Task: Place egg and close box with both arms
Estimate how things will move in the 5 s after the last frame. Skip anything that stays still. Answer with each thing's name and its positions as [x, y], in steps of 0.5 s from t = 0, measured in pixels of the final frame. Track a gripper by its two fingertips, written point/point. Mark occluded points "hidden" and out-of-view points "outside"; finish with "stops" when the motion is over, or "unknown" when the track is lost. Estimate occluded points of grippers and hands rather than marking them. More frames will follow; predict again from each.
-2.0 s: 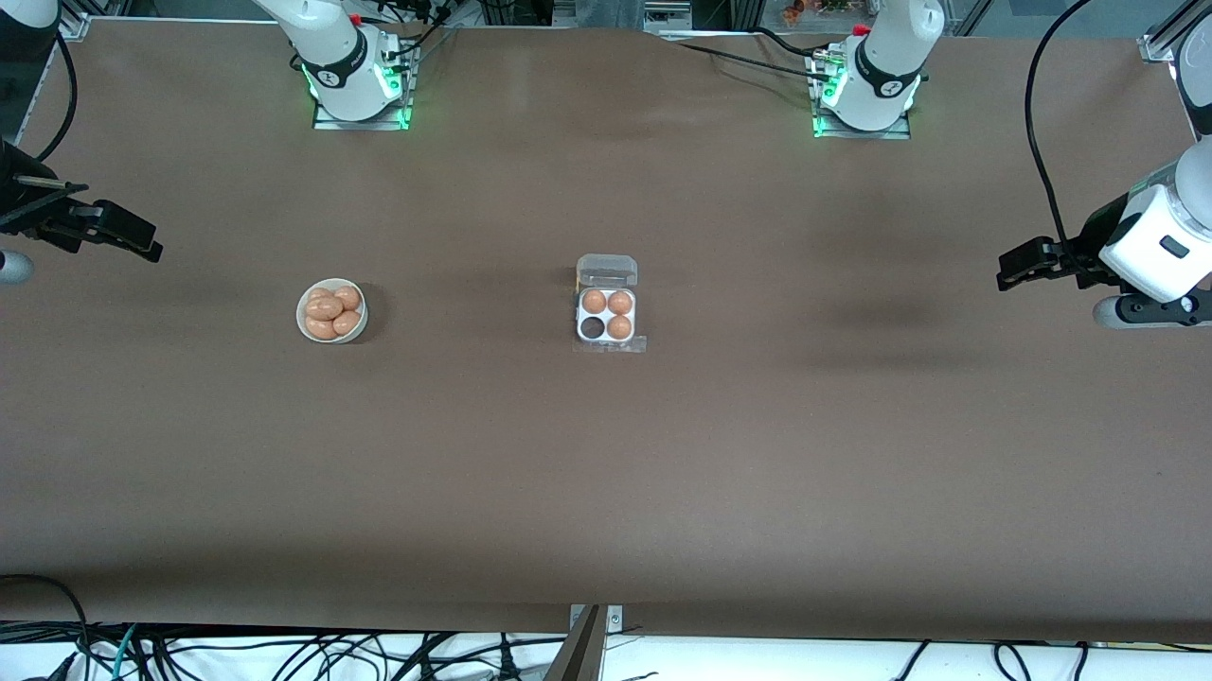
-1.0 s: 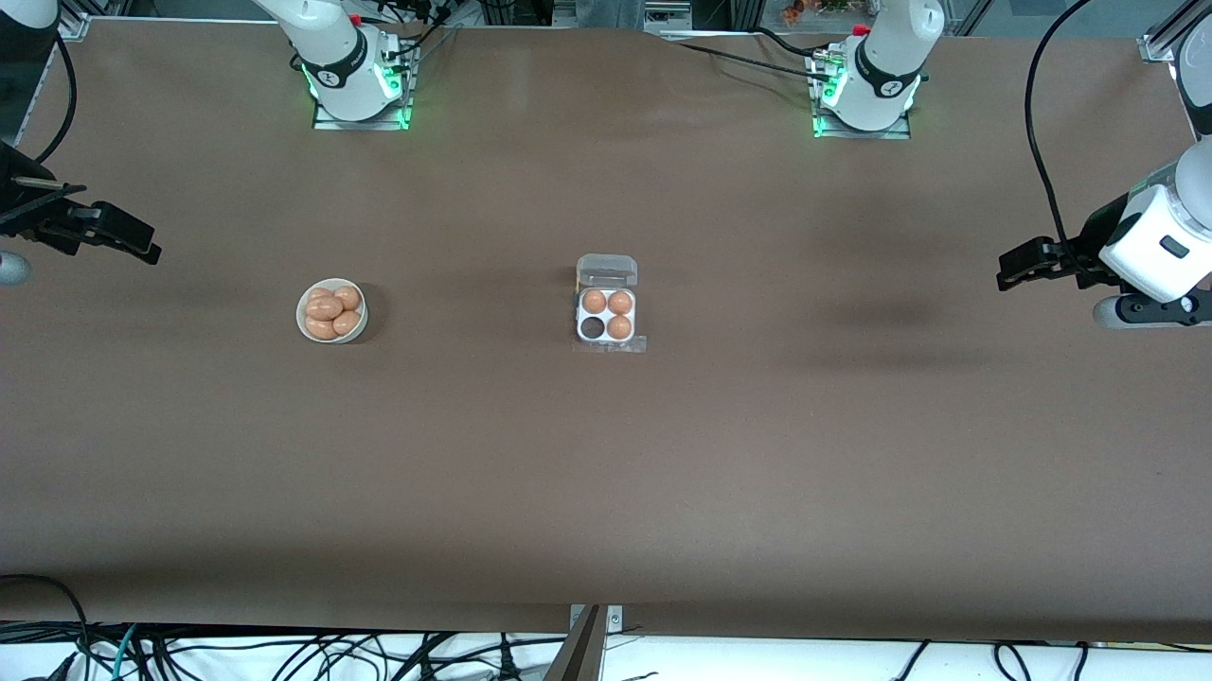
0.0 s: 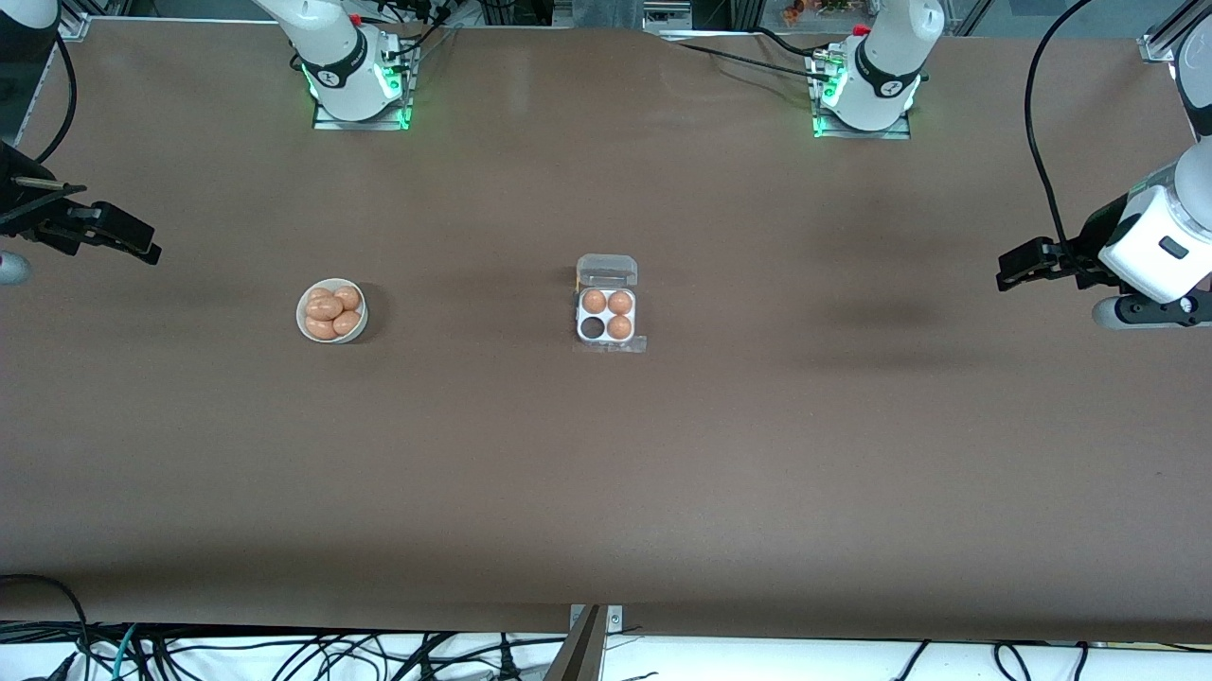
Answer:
robot's right gripper: [81, 248]/[154, 257] [81, 248]/[154, 257] [82, 249]/[155, 257] [99, 261]/[172, 260] [183, 306]/[235, 263] [242, 340]/[270, 287] [289, 346]/[292, 292] [326, 351]/[321, 301] [335, 343]/[324, 295] [326, 331]/[311, 283] [326, 333]/[311, 286]

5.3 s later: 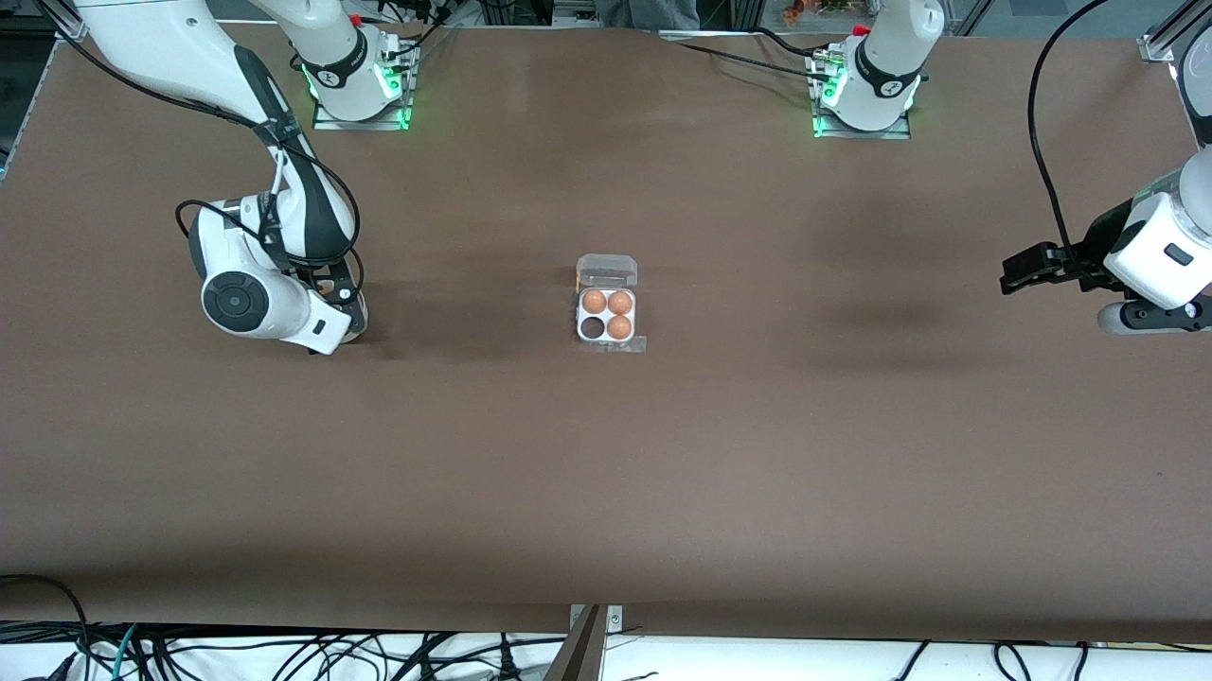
brown egg: hidden hidden hidden hidden [373, 328] [438, 344] [502, 354] [559, 345] [596, 334] [601, 330] [598, 322]
robot's right gripper: [328, 334]/[315, 292] [327, 327]/[319, 303] [326, 331]/[318, 307] [321, 335]/[314, 311] [372, 345]/[368, 319] [447, 361]/[444, 333] [510, 368]/[508, 341] [583, 353]/[579, 327] [614, 346]/[611, 321] [612, 346]/[609, 321] [610, 335]/[605, 311]

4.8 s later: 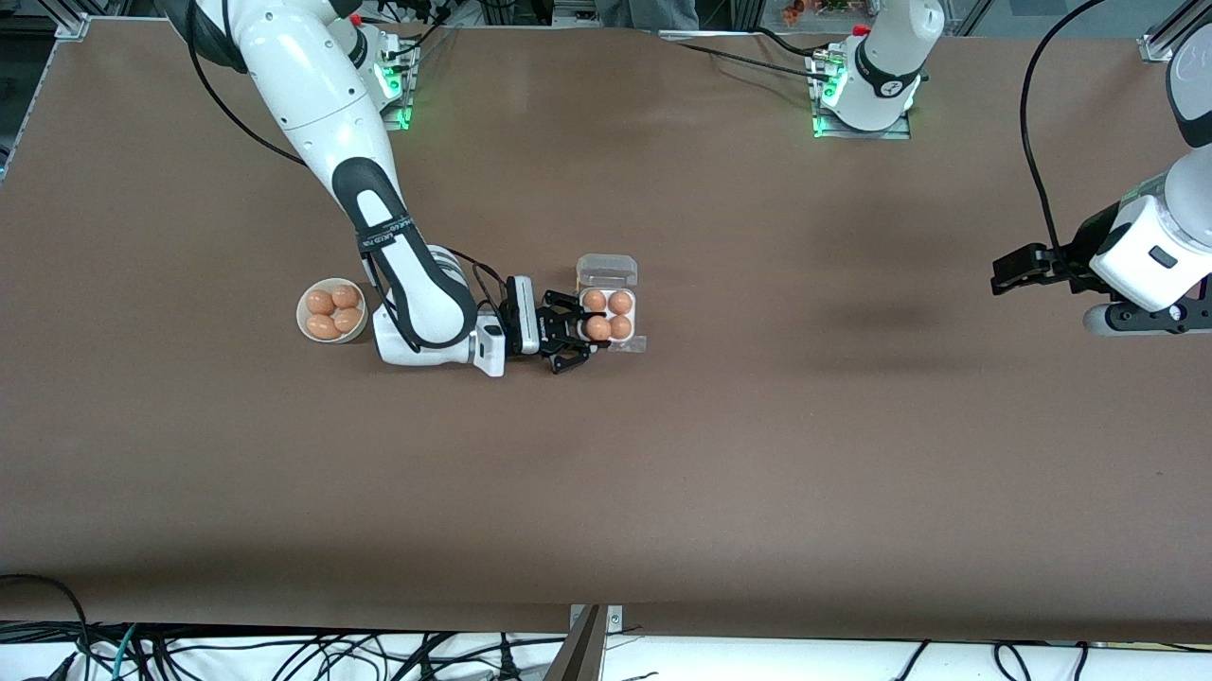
robot's left gripper: [997, 287]/[1070, 284] [971, 286]/[1043, 286] [865, 273]/[935, 277] [750, 253]/[814, 253] [661, 229]/[712, 220] [637, 212]/[645, 210] [618, 213]/[622, 212] [603, 236]/[608, 234] [612, 277]/[626, 273] [679, 339]/[721, 324] [773, 368]/[833, 342]
robot's right gripper: [609, 341]/[604, 317] [610, 327]/[605, 303] [600, 349]/[591, 301] [542, 370]/[526, 319] [448, 393]/[440, 336] [356, 402]/[371, 347] [222, 334]/[278, 302] [131, 280]/[201, 279] [49, 236]/[121, 245] [65, 256]/[136, 265] [78, 268]/[149, 276]

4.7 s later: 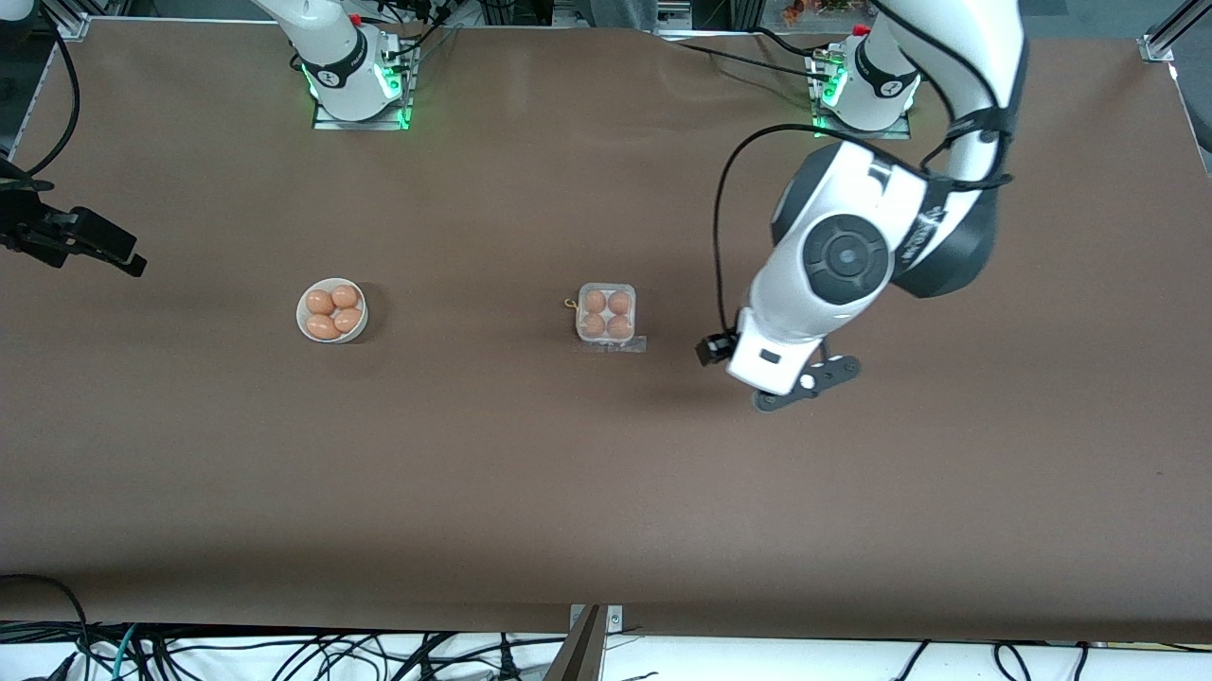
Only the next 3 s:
robot's left gripper: [714, 355]/[766, 335] [823, 373]/[886, 346] [974, 325]/[1047, 309] [1040, 263]/[1117, 254] [1036, 238]/[1115, 229] [1030, 246]/[1109, 238] [1031, 246]/[1110, 237]

